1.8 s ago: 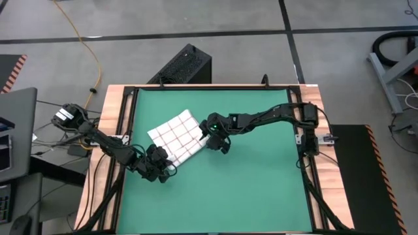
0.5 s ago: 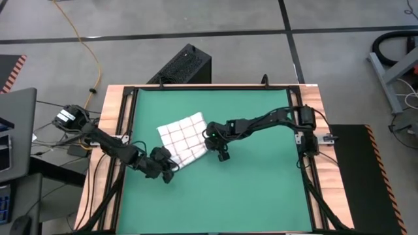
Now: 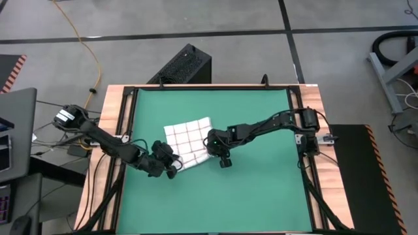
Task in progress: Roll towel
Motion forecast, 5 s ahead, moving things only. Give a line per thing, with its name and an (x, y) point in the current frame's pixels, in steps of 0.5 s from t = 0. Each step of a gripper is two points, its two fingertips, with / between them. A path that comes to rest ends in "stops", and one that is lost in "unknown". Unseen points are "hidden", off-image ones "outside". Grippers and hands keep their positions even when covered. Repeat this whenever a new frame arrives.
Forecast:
robot's left gripper: (181, 157)/(181, 157) (182, 156)/(182, 156) (180, 162)/(180, 162) (179, 161)/(179, 161) (180, 169)/(180, 169) (180, 172)/(180, 172) (179, 176)/(179, 176) (180, 181)/(180, 181) (186, 166)/(186, 166) (192, 175)/(192, 175) (187, 167)/(187, 167)
robot's right gripper: (214, 156)/(214, 155) (214, 156)/(214, 155) (214, 156)/(214, 155) (216, 158)/(215, 157) (217, 158)/(217, 157) (215, 149)/(215, 148) (211, 146)/(211, 146) stops

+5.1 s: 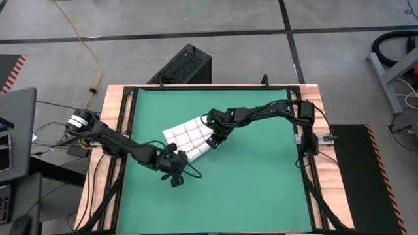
robot's left gripper: (186, 166)/(186, 166) (182, 149)/(182, 149) (187, 170)/(187, 170) (182, 163)/(182, 163) (182, 154)/(182, 154) (183, 149)/(183, 149) (182, 151)/(182, 151) (181, 169)/(181, 169) (174, 154)/(174, 154) (177, 142)/(177, 142) (184, 149)/(184, 149)

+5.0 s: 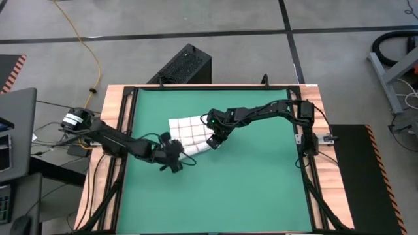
white checkered towel: (193, 135) (196, 136) (197, 141) (197, 143) (195, 146) (195, 145) (195, 140) (196, 139) (199, 141) stops
robot's left gripper: (184, 149)/(184, 149) (186, 147)/(186, 147) (187, 161)/(187, 161) (187, 167)/(187, 167) (187, 173)/(187, 173) (186, 176)/(186, 176) (187, 171)/(187, 171) (182, 140)/(182, 140) (183, 143)/(183, 143) (183, 142)/(183, 142) (184, 133)/(184, 133)
robot's right gripper: (211, 145)/(212, 144) (212, 148)/(212, 148) (215, 147)/(216, 147) (220, 144)/(220, 144) (212, 138)/(212, 138) (212, 140)/(213, 140) (217, 137)/(217, 137) (217, 139)/(217, 139) (220, 144)/(221, 144) (223, 144)/(223, 144) (224, 144)/(224, 144)

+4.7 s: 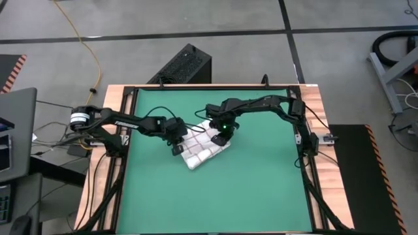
robot's left gripper: (180, 141)/(180, 141) (189, 138)/(189, 138) (197, 156)/(197, 156) (192, 158)/(192, 158) (188, 162)/(188, 162) stops
robot's right gripper: (224, 145)/(224, 145) (224, 143)/(224, 143) (222, 143)/(223, 143) (222, 144)/(223, 143) (222, 142)/(223, 140) (222, 133)/(221, 130) (220, 153)/(216, 149) (222, 152)/(219, 147) (218, 159)/(212, 150) (221, 159)/(216, 150) (221, 155)/(221, 155)

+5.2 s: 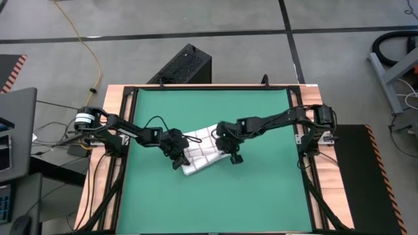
white checkered towel: (202, 148) (201, 148) (199, 146) (199, 142) stops
robot's left gripper: (188, 165)/(188, 165) (186, 167)/(186, 167) (184, 171)/(184, 171) (185, 171)/(185, 171) (187, 163)/(187, 163) (189, 163)/(189, 163) (189, 153)/(189, 153) (186, 146)/(186, 146) (181, 151)/(181, 151) (181, 155)/(181, 155) (182, 156)/(182, 156)
robot's right gripper: (221, 154)/(221, 153) (219, 150)/(219, 149) (217, 145)/(217, 145) (220, 147)/(220, 147) (220, 148)/(220, 147) (219, 147)/(220, 147) (219, 147)/(219, 147) (218, 147)/(219, 147) (217, 145)/(219, 143) (224, 143)/(220, 134) (218, 154)/(210, 143)

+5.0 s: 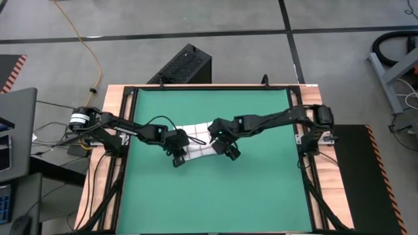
white checkered towel: (199, 140) (200, 140) (200, 140) (201, 140) (207, 144) (210, 145) (212, 144) stops
robot's left gripper: (182, 156)/(182, 156) (181, 158)/(181, 158) (188, 152)/(188, 152) (193, 148)/(193, 148) (193, 159)/(193, 159) (193, 161)/(193, 161) (202, 152)/(202, 152) (201, 155)/(201, 155) (201, 150)/(201, 150) (196, 155)/(196, 155) (194, 163)/(194, 163)
robot's right gripper: (218, 154)/(210, 143) (222, 150)/(215, 140) (218, 144)/(217, 141) (221, 147)/(220, 145) (228, 149)/(227, 148) (231, 149)/(231, 147) (232, 149)/(232, 148) (231, 148)/(231, 147) (231, 148)/(231, 147) (231, 145)/(231, 144) (231, 141)/(232, 141)

